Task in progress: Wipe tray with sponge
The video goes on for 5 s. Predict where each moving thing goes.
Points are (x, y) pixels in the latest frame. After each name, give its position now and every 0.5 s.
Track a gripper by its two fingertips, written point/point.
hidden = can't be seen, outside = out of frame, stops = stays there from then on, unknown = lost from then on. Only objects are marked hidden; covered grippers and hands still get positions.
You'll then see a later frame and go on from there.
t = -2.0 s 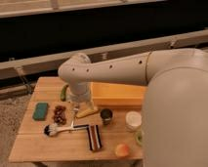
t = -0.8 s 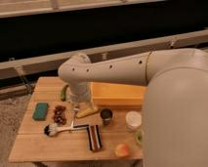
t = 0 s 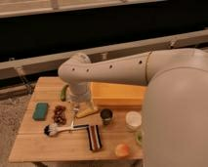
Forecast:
robot's right gripper: (73, 109)/(93, 107) (70, 107)/(90, 104) (53, 100)/(73, 96) (38, 97)/(56, 92) (35, 104)/(52, 98) (33, 110)/(51, 104) (28, 110)/(46, 104) (29, 112)/(47, 106) (31, 112)/(49, 106) (33, 112)/(48, 107) (41, 111)/(45, 109)

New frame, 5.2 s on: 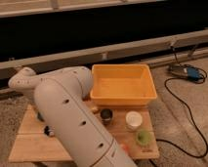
green sponge: (43, 113) (47, 108) (51, 104) (69, 94) (87, 83) (98, 81) (102, 81) (103, 80) (104, 79) (104, 81) (105, 84)
robot's right gripper: (43, 110)/(44, 109) (41, 107)/(43, 106) (47, 101)/(49, 100) (71, 89)/(72, 89) (88, 77)/(89, 77) (100, 77)/(101, 77) (103, 79)/(104, 79) (105, 77)/(107, 77) (105, 77)/(106, 77) (105, 79)/(106, 79) (106, 82)/(107, 82)

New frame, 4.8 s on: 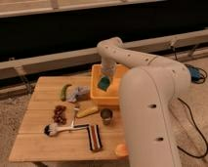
green sponge: (104, 83) (105, 85) (107, 86) (109, 89) (112, 90) (116, 91) (122, 91) (126, 91) (120, 91) (114, 91) (110, 91)
robot's right gripper: (106, 81)/(107, 81) (107, 83)/(108, 84) (108, 85)/(109, 85) (109, 87)/(111, 88) (112, 89)/(113, 89) (116, 90)/(117, 91) (123, 91)/(124, 92) (129, 90)/(130, 90) (122, 90)/(123, 90) (114, 90)/(115, 90) (110, 89)/(111, 89)

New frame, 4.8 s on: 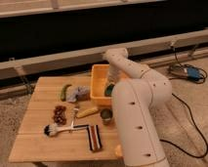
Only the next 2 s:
robot's right gripper: (111, 89)/(112, 89) (110, 89)/(111, 89) (112, 90)/(114, 90) (107, 89)/(119, 90) (102, 88)/(120, 87)

